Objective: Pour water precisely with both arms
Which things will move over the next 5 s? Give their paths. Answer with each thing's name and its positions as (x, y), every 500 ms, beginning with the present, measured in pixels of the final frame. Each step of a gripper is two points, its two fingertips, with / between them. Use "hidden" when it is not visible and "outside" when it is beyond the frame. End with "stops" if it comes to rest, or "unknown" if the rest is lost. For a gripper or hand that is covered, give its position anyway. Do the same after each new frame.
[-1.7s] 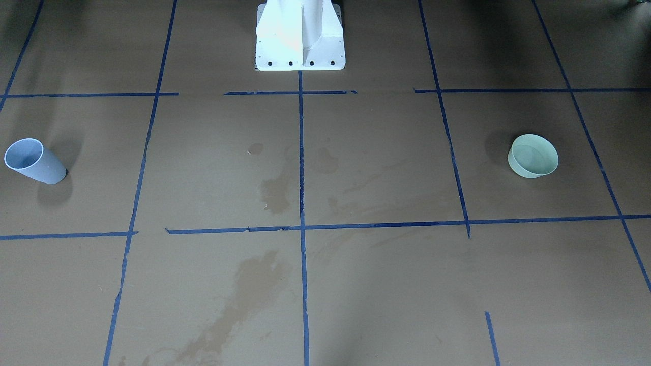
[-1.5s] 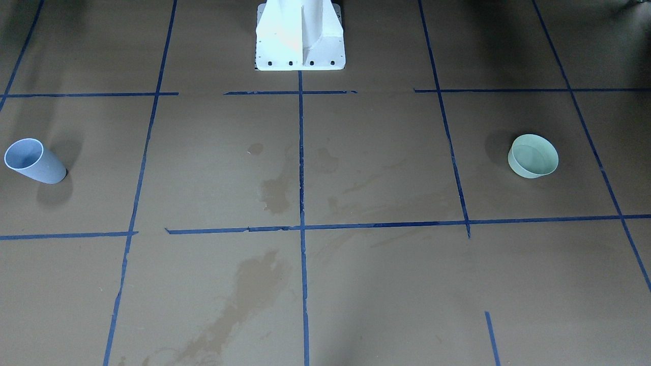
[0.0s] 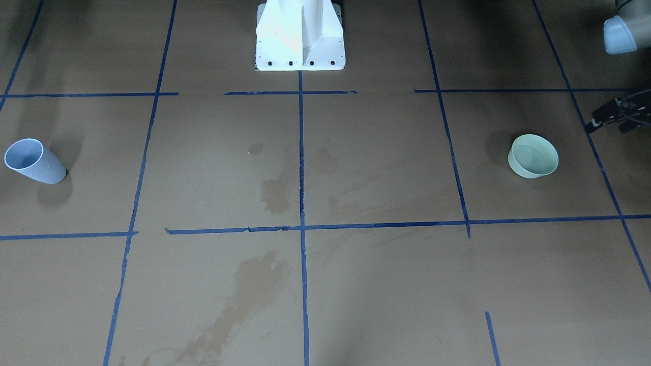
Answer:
mint green bowl: (533, 156) (533, 156) (535, 156) (538, 156) (517, 160) (473, 160) (384, 150) (320, 144) (311, 148) (302, 151) (299, 153)
robot's left gripper: (620, 130)/(588, 130) (589, 146)/(558, 147) (577, 151)/(546, 152) (563, 158)/(550, 158) (542, 164)/(541, 164) (478, 162)/(477, 162) (389, 151)/(388, 151) (331, 149)/(330, 149) (320, 156)/(318, 156) (336, 161)/(313, 157) (354, 151)/(321, 144)

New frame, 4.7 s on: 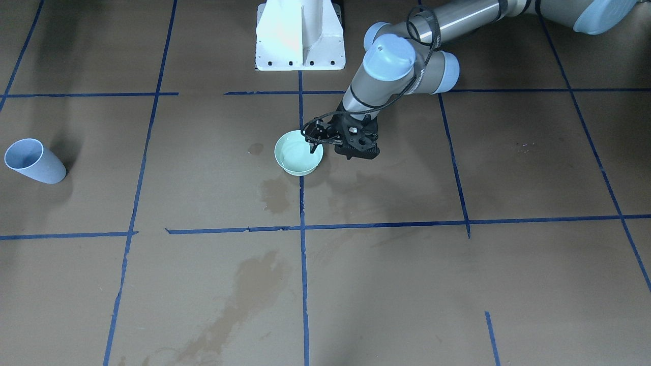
robot's left gripper: (345, 157)/(313, 152) (356, 149)/(323, 143) (359, 147)/(326, 141) (362, 147)/(329, 142) (363, 148)/(330, 143) (363, 148)/(330, 144) (364, 149)/(331, 145) (367, 150)/(334, 147) (369, 150)/(335, 147) stops
robot's right gripper: outside (12, 108)/outside (35, 106)/outside (42, 109)/(4, 115) (54, 121)/(17, 124) (50, 126)/(13, 130) (52, 133)/(13, 134) (53, 137)/(14, 138) (52, 141)/(13, 141) (48, 145)/(8, 145) (53, 149)/(15, 150)

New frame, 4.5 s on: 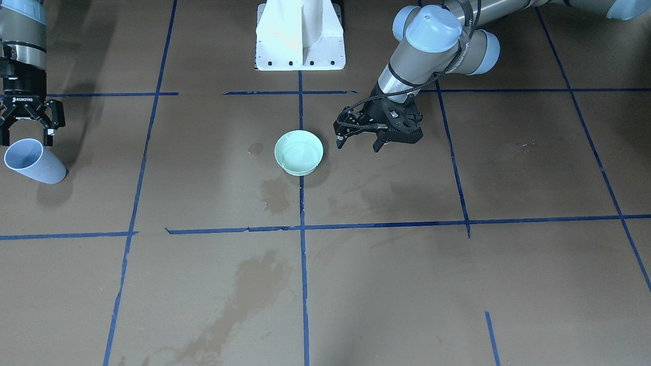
light blue cup: (36, 162) (36, 162) (36, 162) (36, 162) (36, 162) (36, 162) (34, 162) (31, 163) (31, 164) (31, 165) (56, 164)
robot's right gripper: (48, 146)/(8, 145) (53, 149)/(15, 150) (56, 151)/(17, 152) (62, 152)/(23, 154) (61, 155)/(22, 156) (57, 158)/(18, 159) (60, 161)/(21, 162) (56, 166)/(16, 167) (58, 171)/(19, 171) stops

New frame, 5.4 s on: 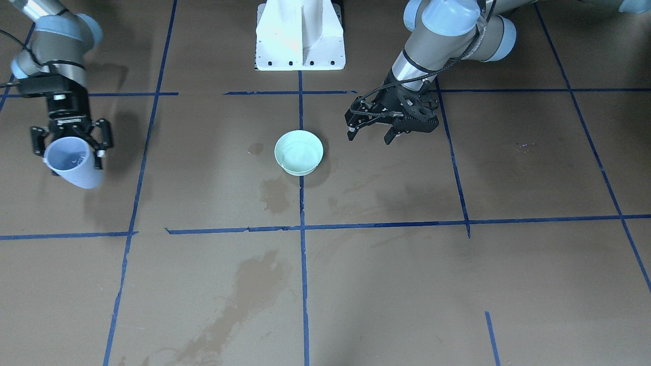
light blue cup: (74, 163) (146, 161) (217, 160) (232, 151) (246, 141) (253, 140) (259, 138) (256, 139) (253, 139) stops
robot's right gripper: (94, 170)/(56, 175) (181, 171)/(144, 179) (235, 167)/(199, 172) (250, 157)/(216, 157) (260, 151)/(229, 149) (268, 149)/(238, 146) (272, 148)/(246, 144) (264, 152)/(242, 146) (259, 152)/(242, 144) (259, 150)/(245, 141) (260, 149)/(246, 140)

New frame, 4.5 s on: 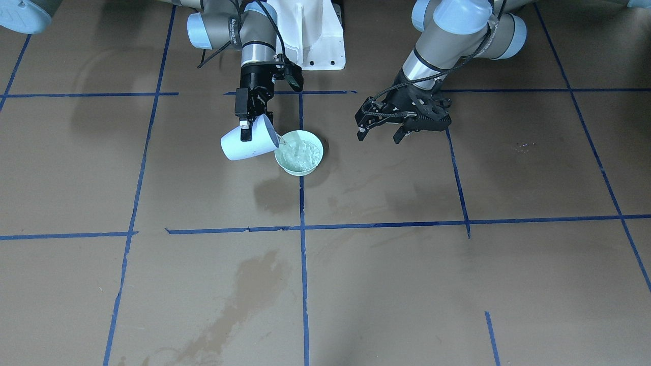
light blue cup: (250, 139) (251, 139) (251, 137) (251, 133) (250, 129) (205, 130) (131, 137) (41, 147) (32, 153) stops
robot's right gripper: (259, 150)/(245, 141) (260, 149)/(246, 140) (262, 146)/(247, 136) (270, 143)/(247, 136) (264, 139)/(231, 137) (199, 139)/(162, 141) (102, 147)/(64, 149) (60, 157)/(25, 159) (51, 163)/(16, 164) (53, 165)/(19, 166) (56, 166)/(22, 167)

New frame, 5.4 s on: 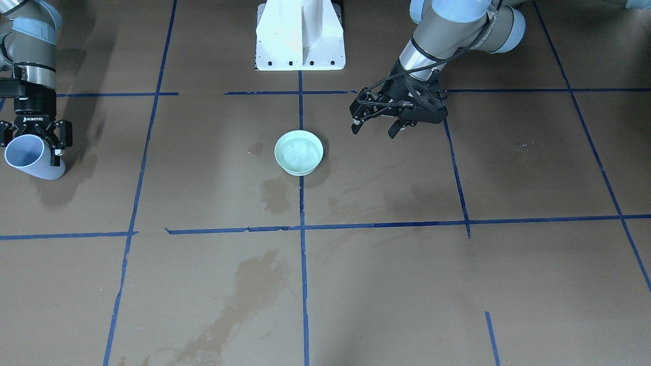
mint green bowl: (299, 153) (299, 153) (299, 153) (299, 153) (299, 153) (299, 153) (299, 153) (299, 153) (303, 152) (318, 149) (332, 147)
robot's left gripper: (388, 137)/(354, 133) (388, 135)/(354, 131) (389, 133)/(354, 129) (389, 133)/(355, 129) (385, 132)/(351, 130) (361, 131)/(326, 132) (347, 141)/(314, 145) (339, 144)/(307, 149) (327, 147)/(314, 149) (320, 147)/(319, 147) (335, 149)/(334, 149)
robot's right gripper: (54, 166)/(21, 167) (52, 163)/(14, 165) (47, 159)/(9, 162) (41, 154)/(0, 158) (42, 148)/outside (31, 156)/outside (4, 168)/outside outside outside outside outside

